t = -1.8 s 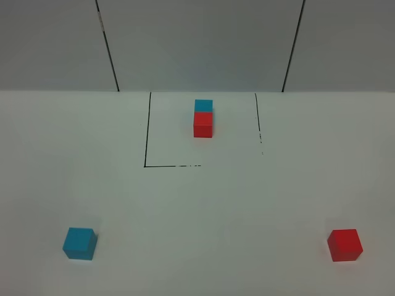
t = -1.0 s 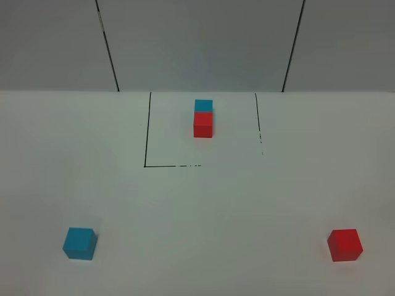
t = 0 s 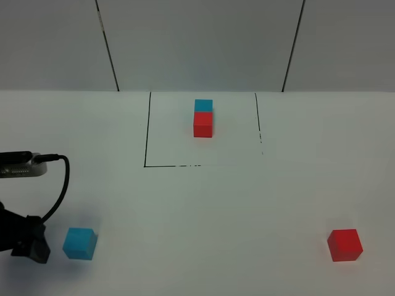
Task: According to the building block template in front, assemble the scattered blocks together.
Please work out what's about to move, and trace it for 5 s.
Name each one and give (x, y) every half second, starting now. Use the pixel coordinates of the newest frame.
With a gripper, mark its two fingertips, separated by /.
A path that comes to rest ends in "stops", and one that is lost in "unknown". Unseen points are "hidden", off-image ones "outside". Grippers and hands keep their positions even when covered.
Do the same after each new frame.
blue cube: (80, 244) (80, 244) (80, 244) (80, 243) (88, 230) (143, 170) (196, 176) (205, 195) stops
left gripper: (44, 263)/(0, 254) (92, 241)/(39, 234) (99, 249)/(48, 242) (103, 253)/(59, 248) (101, 237)/(73, 228) (147, 185)/(137, 166) (196, 199)/(195, 174) (205, 220)/(206, 193) (207, 222)/(207, 194) (210, 223)/(208, 194) (218, 200)/(215, 170)

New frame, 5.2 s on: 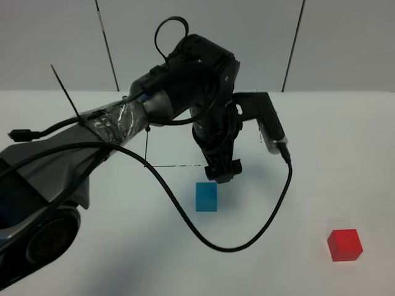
left gripper: (225, 181)/(219, 154) (110, 138)/(102, 119) (17, 192)/(0, 176) outside outside outside outside outside outside outside outside

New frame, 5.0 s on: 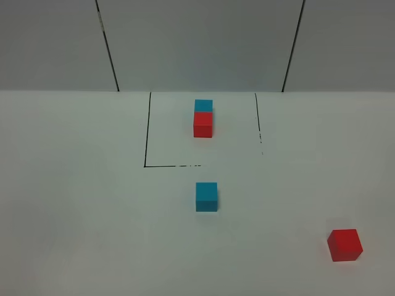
red cube: (345, 245) (345, 245) (345, 245) (345, 245) (345, 245) (338, 229) (317, 207) (288, 202) (260, 196) (241, 195) (233, 196)
right gripper: outside (384, 263)/(394, 266) (341, 242)/(388, 239) (321, 252)/(377, 247) (322, 255)/(369, 254) (323, 242)/(351, 235) (306, 223)/(325, 206) (285, 220)/(295, 199) (263, 217)/(265, 193) (249, 218)/(246, 191) (242, 221)/(239, 193)

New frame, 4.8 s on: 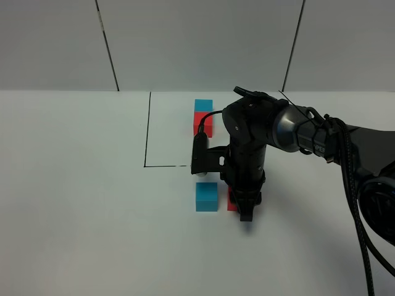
red cube: (238, 196) (229, 196) stops
right gripper: (246, 221)/(243, 193) (239, 221)/(236, 193) (239, 221)/(236, 193) (239, 218)/(236, 190) (236, 189)/(241, 164) (233, 160)/(245, 138) (316, 149)/(324, 127) (348, 194)/(353, 173) (338, 189)/(354, 170) (300, 191)/(312, 169) (254, 203)/(256, 172)

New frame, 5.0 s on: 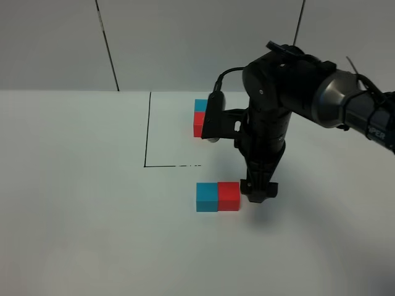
red cube: (228, 196) (228, 196) (228, 196) (228, 196) (228, 196) (223, 200) (227, 197) (227, 196) (221, 200) (219, 204) (218, 206)
right gripper: (256, 202)/(258, 171) (235, 212)/(237, 180) (226, 220)/(229, 184) (218, 227)/(221, 189) (219, 224)/(220, 193) (207, 220)/(218, 192) (211, 206)/(234, 191) (213, 198)/(240, 195) (207, 202)/(234, 200) (205, 207)/(232, 204) (204, 209)/(231, 206)

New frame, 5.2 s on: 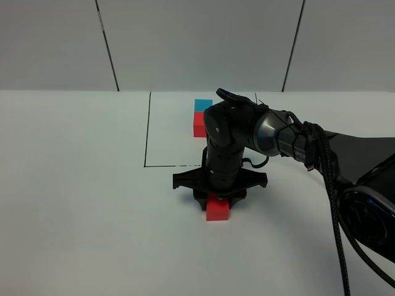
right gripper: (204, 210)/(231, 207) (248, 169)/(289, 168) (292, 127)/(348, 129) (390, 118)/(394, 122) outside outside outside outside outside outside outside

